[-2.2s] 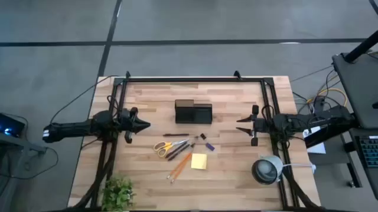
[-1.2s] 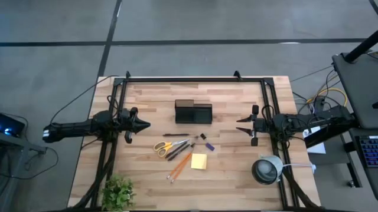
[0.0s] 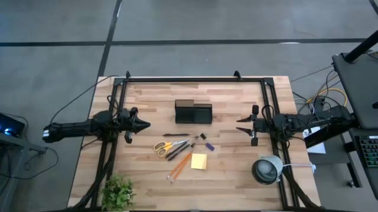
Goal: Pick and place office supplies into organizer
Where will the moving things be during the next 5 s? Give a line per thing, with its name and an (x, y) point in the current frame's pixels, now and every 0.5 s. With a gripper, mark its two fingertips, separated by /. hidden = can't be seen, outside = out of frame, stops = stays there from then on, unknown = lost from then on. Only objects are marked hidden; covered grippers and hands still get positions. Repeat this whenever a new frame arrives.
robot's right gripper: (235, 127)/(235, 122) (235, 127)/(235, 122) (235, 127)/(235, 122) (235, 127)/(235, 122) (235, 127)/(235, 122) (235, 127)/(235, 122) (235, 127)/(235, 122) (235, 127)/(235, 122) (235, 127)/(235, 122) (235, 128)/(235, 124) (223, 125)/(222, 122)

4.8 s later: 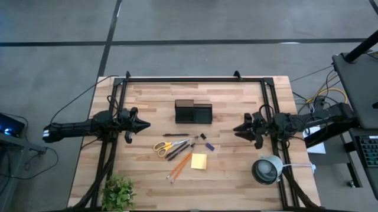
robot's right gripper: (233, 133)/(232, 129) (208, 136)/(208, 135) (202, 149)/(204, 148) (207, 137)/(209, 135) (206, 134)/(209, 133) (204, 135)/(209, 132) (203, 135)/(208, 132) (204, 132)/(209, 130) (203, 134)/(208, 131) (203, 134)/(207, 132) (203, 134)/(205, 133)

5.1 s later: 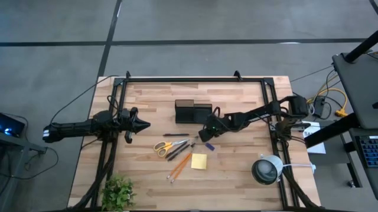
robot's right gripper: (203, 135)/(205, 134) (198, 132)/(198, 132) (185, 121)/(185, 121) (176, 116)/(176, 116) (181, 115)/(181, 115) (181, 124)/(183, 119) (207, 151)/(209, 145) (209, 153)/(212, 146) (208, 152)/(210, 145) (209, 150)/(211, 146) (208, 147)/(208, 146)

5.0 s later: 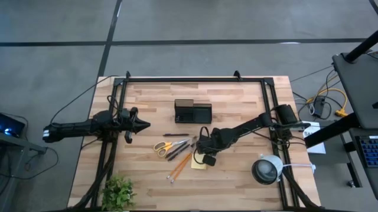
small metal clip: (195, 137) (195, 137) (195, 137) (195, 137) hidden hidden hidden hidden hidden hidden (181, 117)
robot's left gripper: (150, 125)/(150, 125) (150, 125)/(150, 125) (150, 125)/(150, 125) (151, 125)/(150, 125) (151, 125)/(151, 125) (151, 125)/(151, 126) (151, 125)/(151, 126) (151, 125)/(151, 126) (151, 126)/(151, 126) (151, 120)/(151, 120) (136, 105)/(135, 105)
robot's right gripper: (208, 147)/(208, 146) (189, 122)/(189, 120) (183, 119)/(183, 117) (187, 120)/(188, 114) (195, 140)/(193, 133) (196, 140)/(195, 134) (195, 137)/(195, 136) (188, 116)/(188, 114) (184, 116)/(186, 111) (195, 141)/(195, 135) (195, 141)/(195, 136)

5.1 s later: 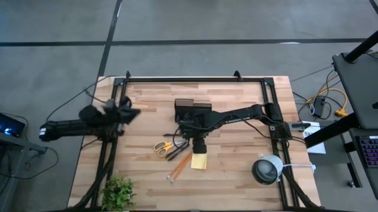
robot's left gripper: (144, 112)/(144, 113) (152, 129)/(151, 129) (160, 132)/(160, 132) (164, 135)/(164, 135) (167, 130)/(167, 131) (170, 128)/(170, 132) (170, 131)/(169, 136) (169, 135)/(169, 135) (167, 112)/(166, 112) (170, 128)/(170, 128) (174, 125)/(174, 125)
robot's right gripper: (195, 141)/(195, 136) (195, 150)/(193, 143) (196, 151)/(194, 145) (196, 143)/(196, 143) (188, 117)/(188, 117) (186, 119)/(187, 113) (196, 116)/(197, 109) (196, 116)/(198, 109) (205, 94)/(209, 87) (209, 95)/(213, 88) (213, 102)/(217, 95)

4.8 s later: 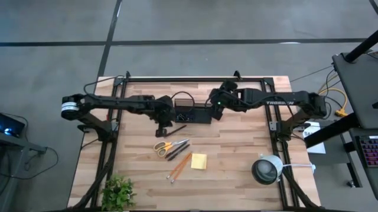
black pen: (175, 131) (175, 131) (175, 131) (175, 131) (177, 132) (171, 131) (169, 131) (169, 131) (170, 131) (172, 124) (175, 116)
robot's left gripper: (173, 125)/(173, 125) (169, 124)/(169, 125) (172, 129)/(173, 134) (170, 132)/(171, 135) (170, 135)/(170, 135) (160, 119)/(160, 120) (164, 126)/(164, 127) (165, 127)/(166, 133) (166, 131)/(166, 134) (165, 134)/(165, 134) (159, 116)/(159, 117)
robot's right gripper: (213, 101)/(216, 94) (212, 101)/(215, 95) (212, 97)/(216, 90) (212, 95)/(216, 89) stops

